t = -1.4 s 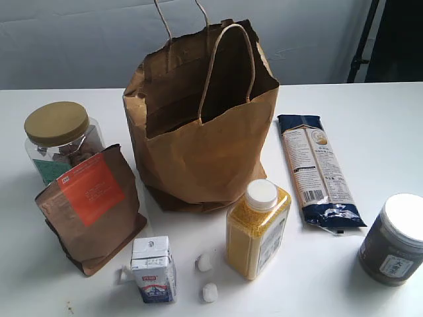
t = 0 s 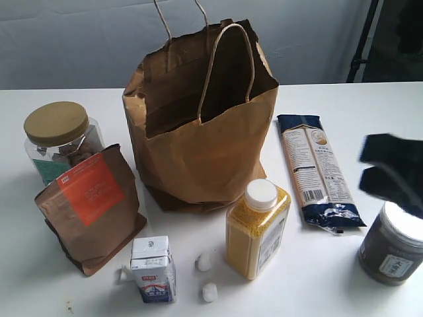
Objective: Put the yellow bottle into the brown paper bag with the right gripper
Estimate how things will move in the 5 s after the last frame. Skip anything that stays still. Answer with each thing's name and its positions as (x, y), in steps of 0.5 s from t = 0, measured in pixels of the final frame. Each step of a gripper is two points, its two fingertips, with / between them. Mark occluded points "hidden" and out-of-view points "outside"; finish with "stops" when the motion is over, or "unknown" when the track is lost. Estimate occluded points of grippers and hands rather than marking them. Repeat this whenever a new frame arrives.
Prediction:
yellow bottle with white cap: (258, 230) (258, 230) (258, 230) (252, 182) (245, 122) (234, 66) (207, 25) (205, 62) (207, 109) (202, 98) (181, 120)
robot's right gripper: (365, 184)/(365, 184) (240, 174)/(296, 201) (234, 195)/(299, 217) (245, 211)/(285, 218) (244, 225)/(287, 215) outside outside (189, 53)/(227, 41) (184, 80)/(219, 67) (183, 71)/(219, 64) (174, 60)/(212, 53)

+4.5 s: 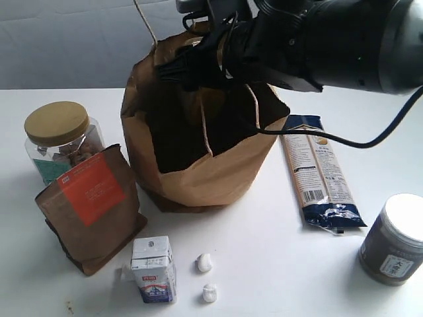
yellow bottle with white cap: (202, 98) (181, 120) (194, 140) stops
robot's right gripper: (183, 71)/(219, 64) (174, 60)/(212, 53) outside outside outside outside outside outside outside stops

